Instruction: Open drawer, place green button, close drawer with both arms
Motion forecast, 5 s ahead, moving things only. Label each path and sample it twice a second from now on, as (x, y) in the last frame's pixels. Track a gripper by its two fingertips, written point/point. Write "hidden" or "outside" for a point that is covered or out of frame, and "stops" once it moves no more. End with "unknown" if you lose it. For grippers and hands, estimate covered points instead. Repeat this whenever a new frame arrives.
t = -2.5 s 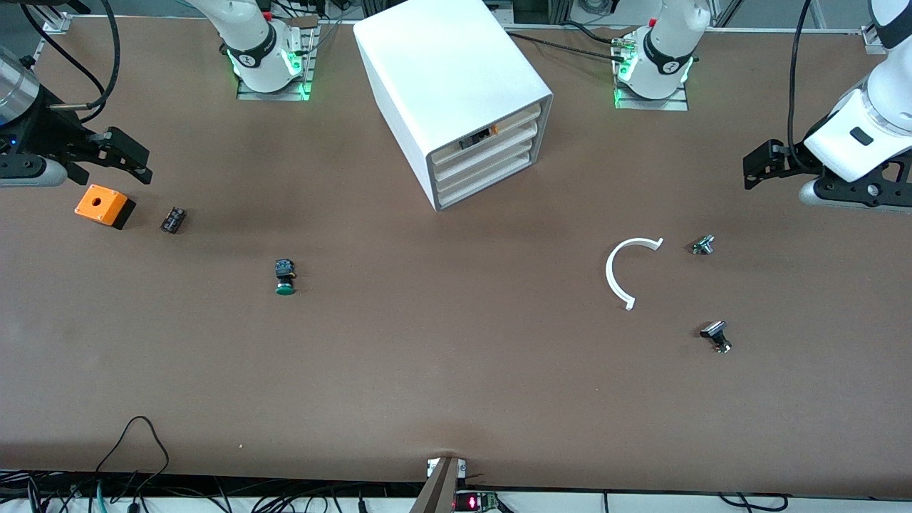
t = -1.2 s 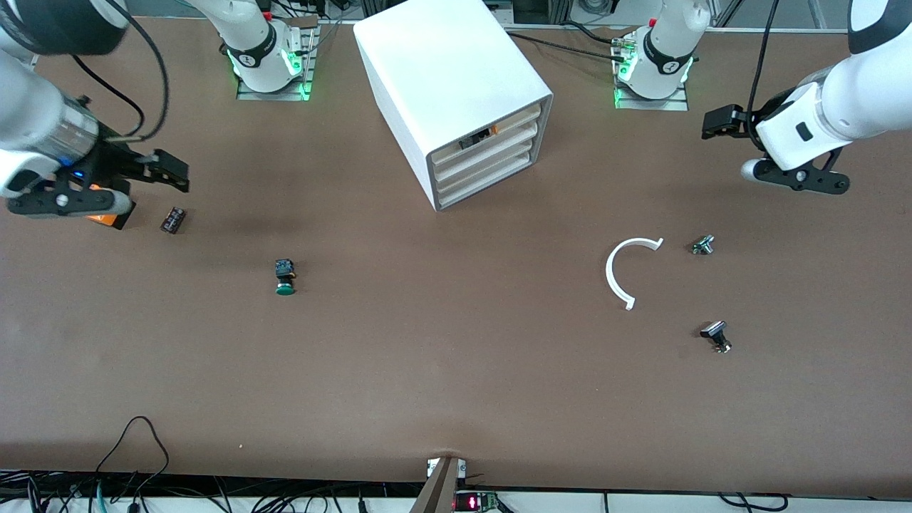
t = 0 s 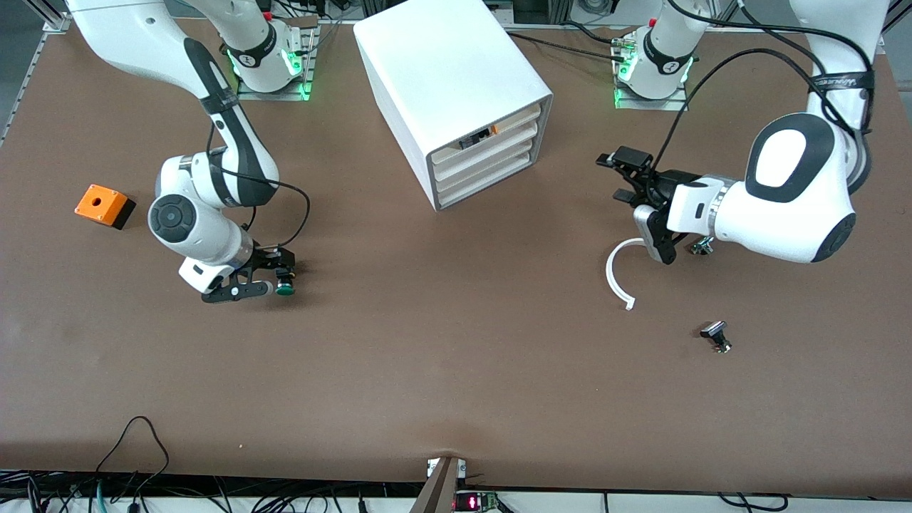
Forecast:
green push button: (285, 276) (287, 277) (289, 278) (291, 283) (291, 304) (331, 310) (403, 297) (476, 249) (502, 208) (506, 194) (506, 194)
white drawer: (473, 158) (473, 158) (473, 158) (473, 158) (473, 158) (475, 162) (495, 184) stops
robot's left gripper: (599, 160)/(614, 192) (527, 178)/(543, 200) (517, 175)/(526, 197) (504, 169)/(509, 184) (494, 163)/(495, 172) (498, 172)/(499, 175) (521, 207)/(522, 211) (525, 209)/(529, 224) (557, 209)/(572, 230) (589, 221)/(623, 225) (635, 249)/(677, 247)
robot's right gripper: (248, 273)/(286, 268) (261, 270)/(296, 265) (274, 268)/(292, 266) (283, 275)/(299, 272) (280, 294)/(299, 290) (322, 293)/(341, 292) (403, 278)/(422, 283) (486, 231)/(501, 240) (510, 198)/(522, 210) (510, 178)/(522, 191) (493, 190)/(521, 215)

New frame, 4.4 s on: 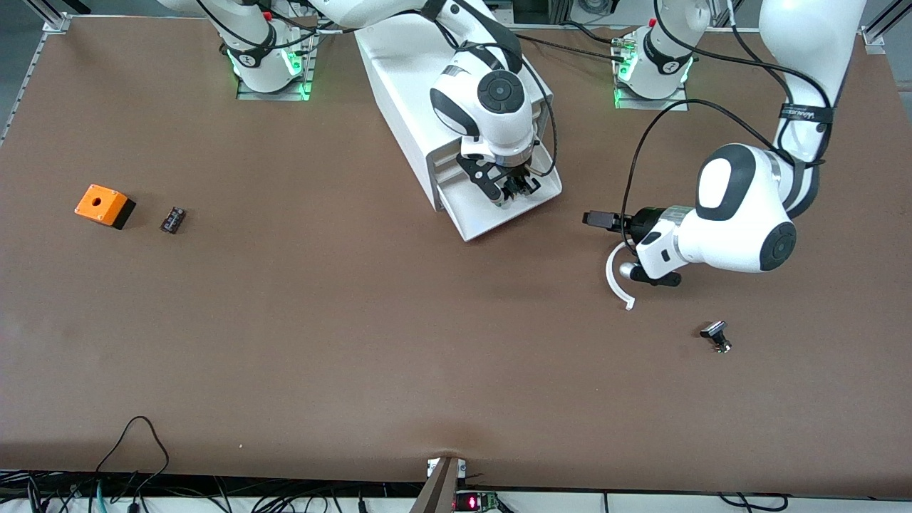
white drawer: (496, 185) (496, 185) (496, 185) (496, 185) (494, 183) (484, 172) (475, 160) stops
robot's left gripper: (583, 217)/(614, 225) (629, 245)/(671, 243) (620, 262)/(661, 253) (549, 249)/(582, 234) (516, 226)/(547, 215) (489, 194)/(523, 184) (481, 181)/(516, 171) (488, 194)/(522, 184) (561, 229)/(604, 219) (673, 231)/(727, 236) (774, 196)/(832, 202)
robot's right gripper: (512, 179)/(523, 191) (499, 182)/(525, 208) (447, 241)/(490, 249) (338, 284)/(386, 276) (240, 261)/(293, 258) (154, 221)/(208, 222) (115, 168)/(169, 171) (119, 153)/(173, 158) (108, 154)/(161, 162) (110, 153)/(163, 160) (93, 160)/(147, 165)

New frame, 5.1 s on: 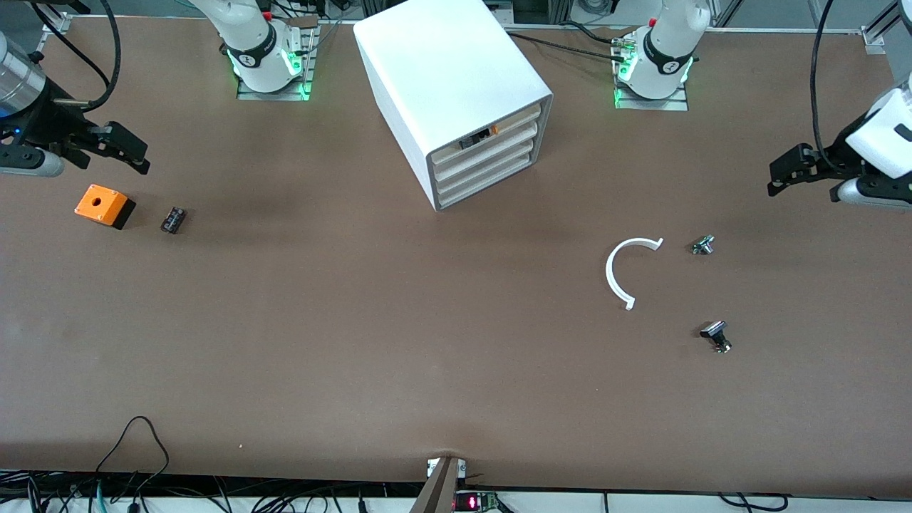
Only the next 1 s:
robot's right gripper: (89, 166)/(144, 171) (89, 180)/(144, 185) (74, 181)/(131, 181)

